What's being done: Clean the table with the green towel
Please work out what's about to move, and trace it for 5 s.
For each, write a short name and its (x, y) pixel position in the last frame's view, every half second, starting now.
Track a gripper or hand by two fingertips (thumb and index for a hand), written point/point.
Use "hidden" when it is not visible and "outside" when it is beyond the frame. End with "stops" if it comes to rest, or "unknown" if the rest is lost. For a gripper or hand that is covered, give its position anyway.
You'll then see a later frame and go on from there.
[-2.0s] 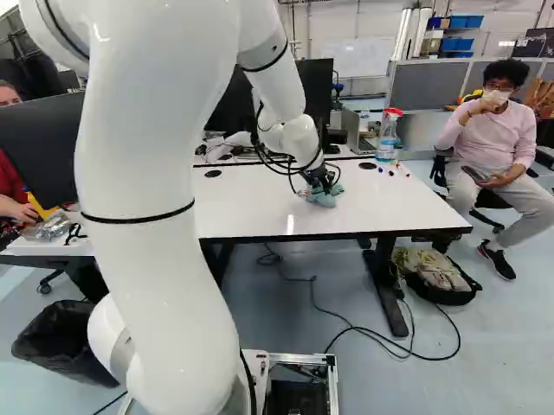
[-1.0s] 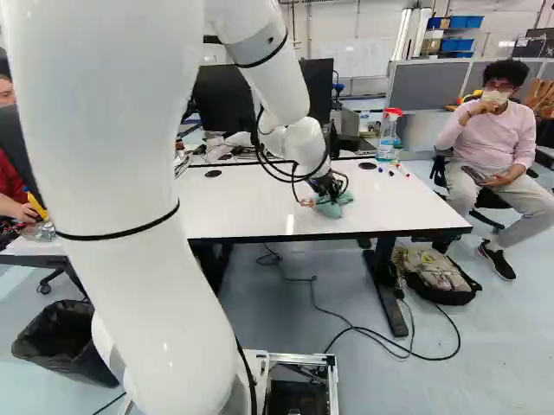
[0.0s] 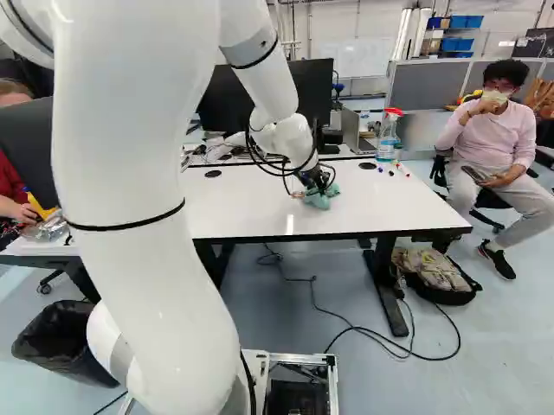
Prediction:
green towel: (320, 195) (315, 195) (305, 201) (302, 196) (299, 191) (293, 174) (287, 162) (282, 156) (280, 155) (280, 160) (280, 176)
hand of person in pink on the left: (495, 106)/(499, 102) (496, 107)/(500, 103) (496, 107)/(500, 103) (496, 107)/(500, 103) (496, 107)/(500, 103) (489, 103)/(493, 97) stops
robot's right gripper: (320, 194)/(326, 195) (316, 194)/(322, 195) (305, 200)/(312, 201) (305, 200)/(311, 201) (301, 191)/(307, 192) (294, 174)/(300, 174) (287, 163)/(292, 163) (280, 158)/(286, 158) (280, 154)/(285, 154) (277, 154)/(288, 154) (267, 152)/(296, 152)

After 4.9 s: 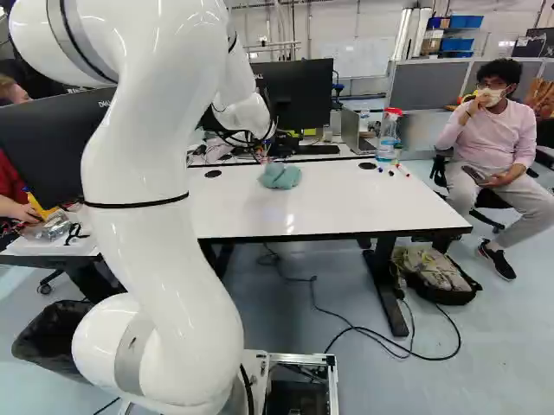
hand of person in red: (33, 207)/(40, 215) (33, 207)/(40, 215) (31, 202)/(37, 211) (28, 198)/(34, 207) outside outside outside outside outside (26, 195)/(31, 203) (26, 195)/(31, 203)
robot's right gripper: (268, 152)/(295, 153) (267, 152)/(296, 152) (265, 153)/(295, 153) (262, 156)/(293, 156) (258, 162)/(289, 162) (251, 172)/(284, 172) (244, 183)/(280, 183) (240, 192)/(277, 192) (237, 198)/(275, 198) (237, 199)/(275, 199) unknown

